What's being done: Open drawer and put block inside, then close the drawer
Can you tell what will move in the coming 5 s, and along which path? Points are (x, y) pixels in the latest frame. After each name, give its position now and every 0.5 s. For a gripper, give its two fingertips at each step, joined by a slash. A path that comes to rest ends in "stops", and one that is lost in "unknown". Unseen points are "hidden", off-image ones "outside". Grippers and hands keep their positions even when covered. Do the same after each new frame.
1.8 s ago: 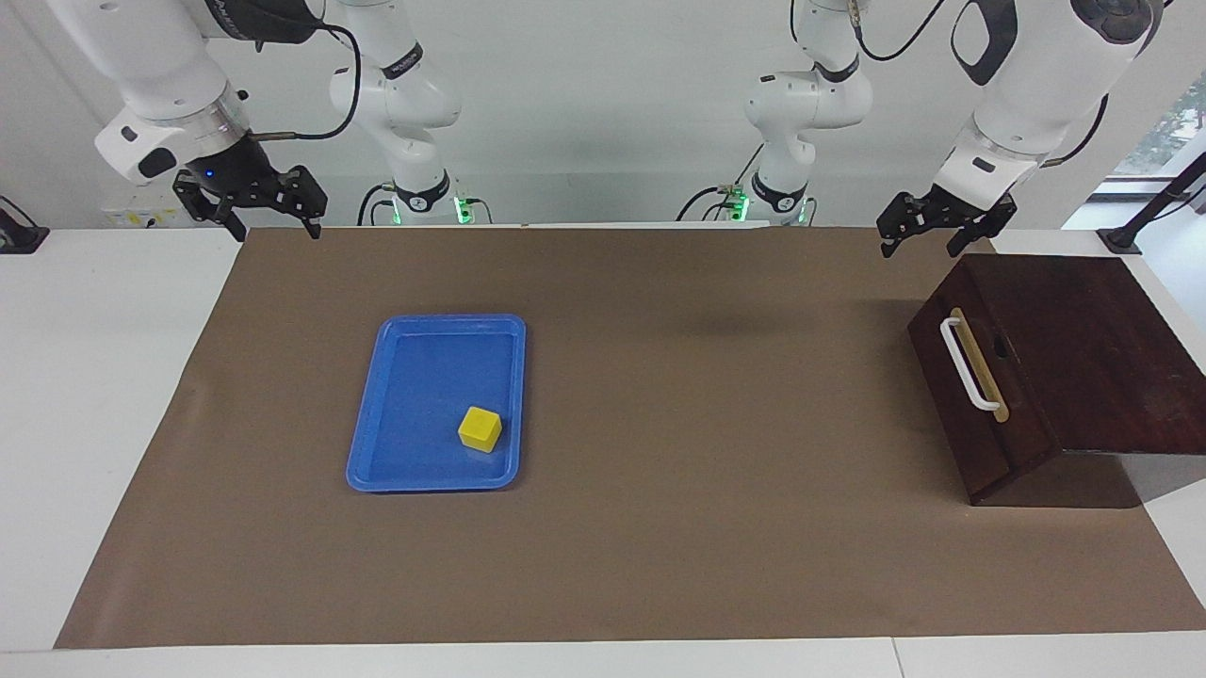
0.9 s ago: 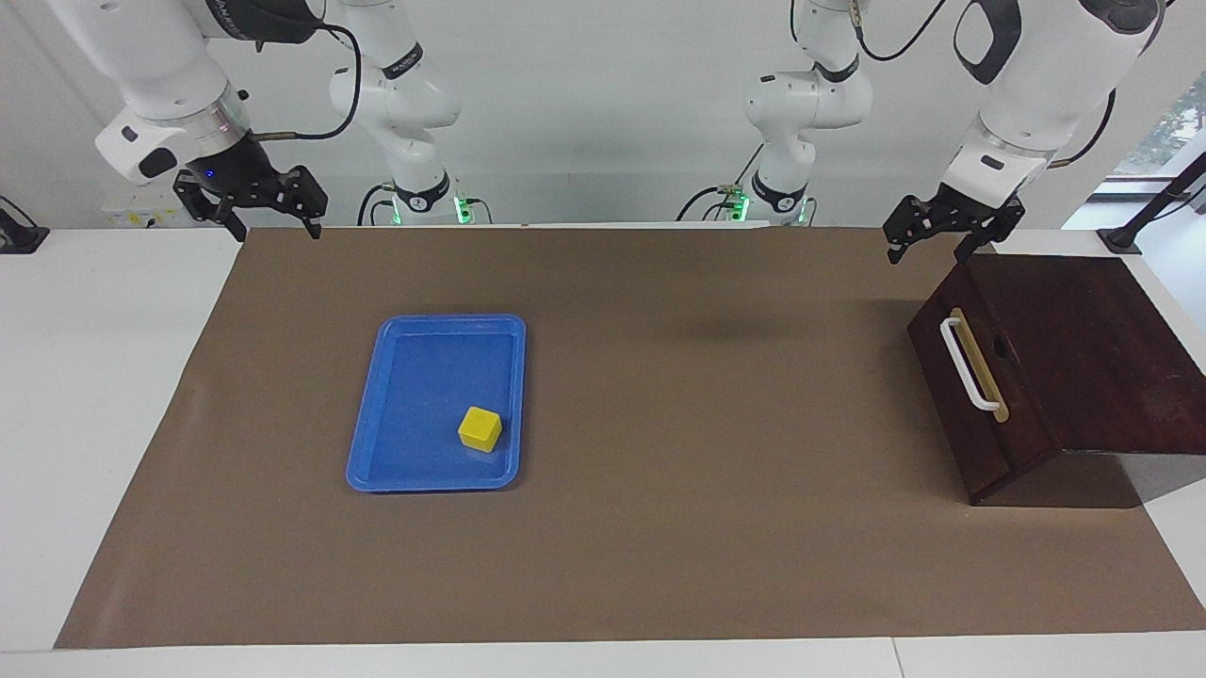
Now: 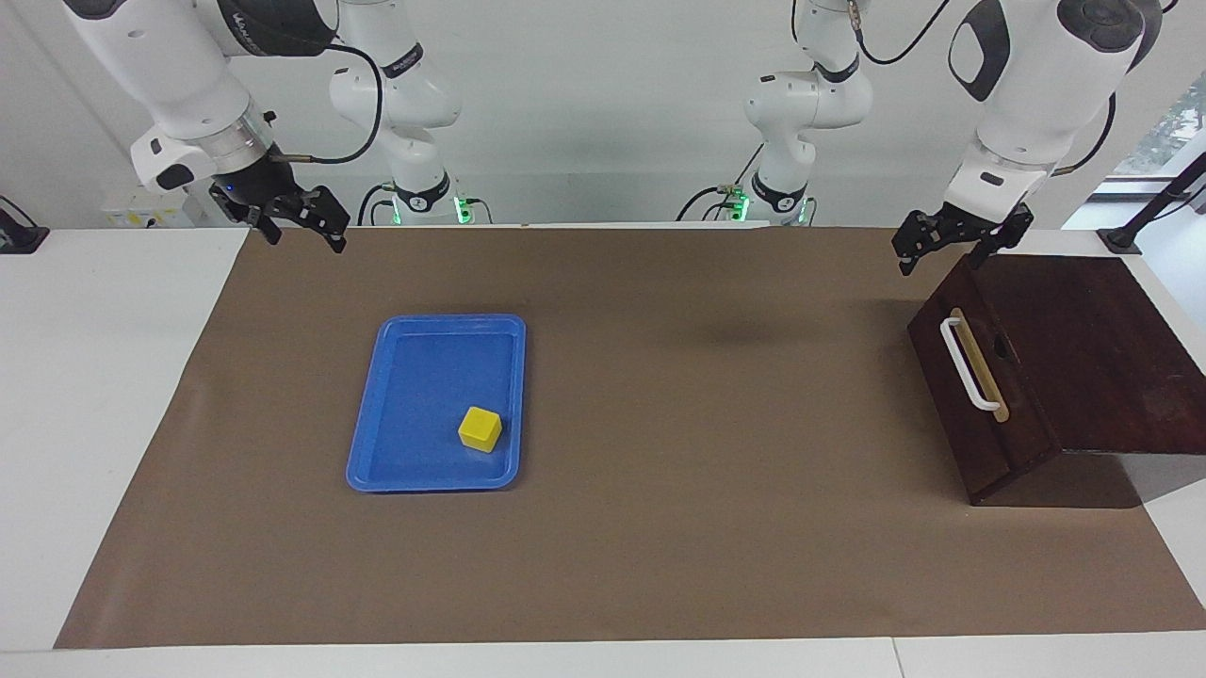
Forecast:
yellow block: (480, 429) (480, 429) (480, 429) (480, 429) (480, 429) (480, 429) (480, 429) (480, 429) (480, 432) (484, 430) (527, 403)
wooden drawer with white handle: (1029, 373) (1029, 373) (1029, 373) (1029, 373) (1029, 373) (1029, 373) (1026, 373) (998, 373) (967, 373) (957, 373) (957, 373)
robot's left gripper: (909, 270)/(972, 264) (928, 342)/(994, 332) (925, 376)/(990, 368) (929, 380)/(992, 371) (928, 379)/(990, 371) (916, 380)/(977, 373) (911, 381)/(972, 375) (879, 384)/(940, 381) (833, 384)/(893, 384) (830, 382)/(891, 382) (827, 361)/(888, 353)
robot's right gripper: (279, 240)/(339, 248) (355, 269)/(384, 295) (417, 349)/(403, 397) (449, 378)/(436, 428) (455, 399)/(441, 449) (475, 402)/(463, 451) (477, 408)/(463, 456) (479, 409)/(465, 456) (481, 415)/(470, 452) (481, 423)/(473, 450) (499, 393)/(494, 422)

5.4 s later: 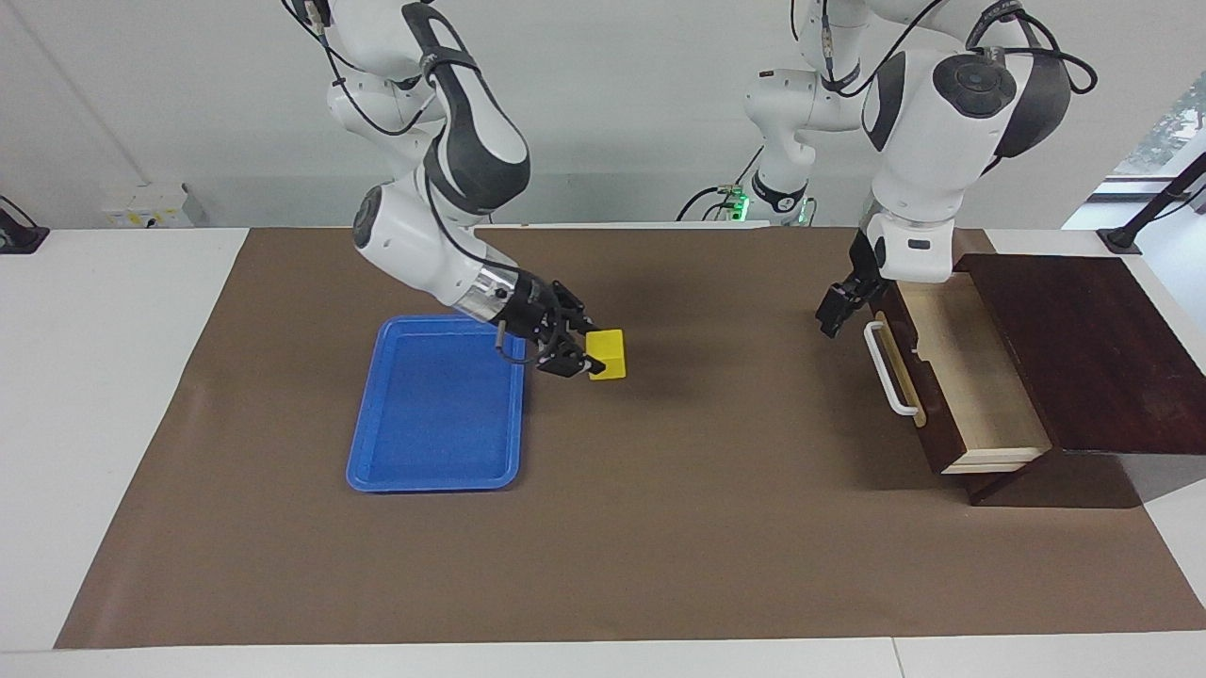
yellow block: (605, 354) (663, 328) (682, 319) (687, 315) (689, 315) (689, 315) (688, 315) (690, 315) (719, 317) (857, 309) (956, 314)
robot's left gripper: (831, 332)/(872, 301) (817, 326)/(812, 278) (798, 336)/(786, 287) (755, 345)/(743, 296) (721, 343)/(707, 295) (705, 330)/(694, 282) (704, 327)/(697, 296) (704, 326)/(697, 298) (730, 329)/(722, 301) (885, 317)/(874, 287) (1002, 316)/(991, 286)
robot's right gripper: (599, 341)/(600, 369) (666, 311)/(668, 338) (679, 303)/(682, 330) (681, 303)/(684, 329) (682, 302)/(685, 328) (682, 302)/(685, 329) (682, 301)/(686, 327) (682, 301)/(686, 327) (669, 294)/(674, 340) (500, 316)/(504, 364) (359, 304)/(406, 322)

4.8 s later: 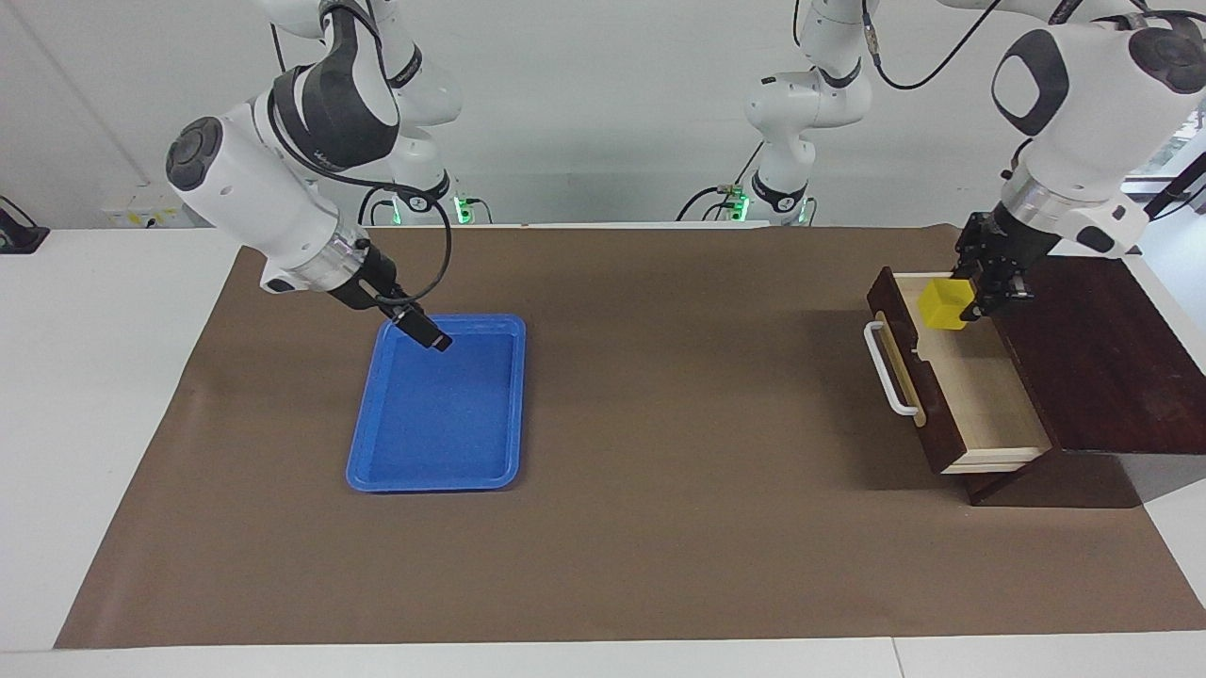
yellow block: (946, 303) (968, 330) (959, 362) (947, 363) (946, 363) (948, 363) (948, 363) (961, 362) hidden hidden hidden
wooden drawer with white handle: (957, 373) (957, 373) (957, 373) (957, 373) (957, 373) (957, 373) (957, 373) (974, 371) (1029, 373) stops
robot's left gripper: (971, 315)/(959, 285) (986, 345)/(977, 315) (982, 373)/(967, 344) (962, 377)/(949, 348) (972, 376)/(948, 327) (900, 356)/(883, 305) (902, 363)/(890, 315) (931, 364)/(916, 317) (994, 362)/(977, 316) (993, 359)/(976, 312) (938, 308)/(948, 266)
robot's right gripper: (413, 312)/(444, 343) (291, 278)/(355, 283) (271, 236)/(338, 236) (267, 239)/(333, 239) (257, 231)/(325, 232) stops

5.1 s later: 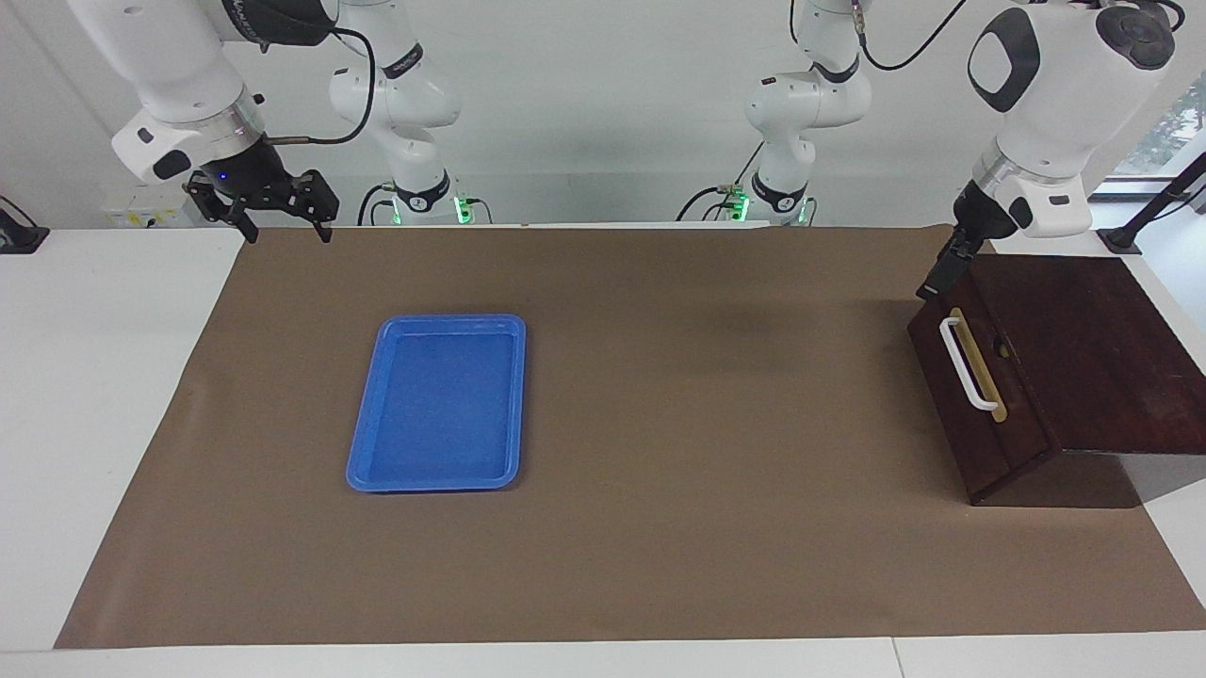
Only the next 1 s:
robot's left gripper: (926, 293)/(948, 255) (922, 264)/(969, 247) (913, 262)/(964, 248)

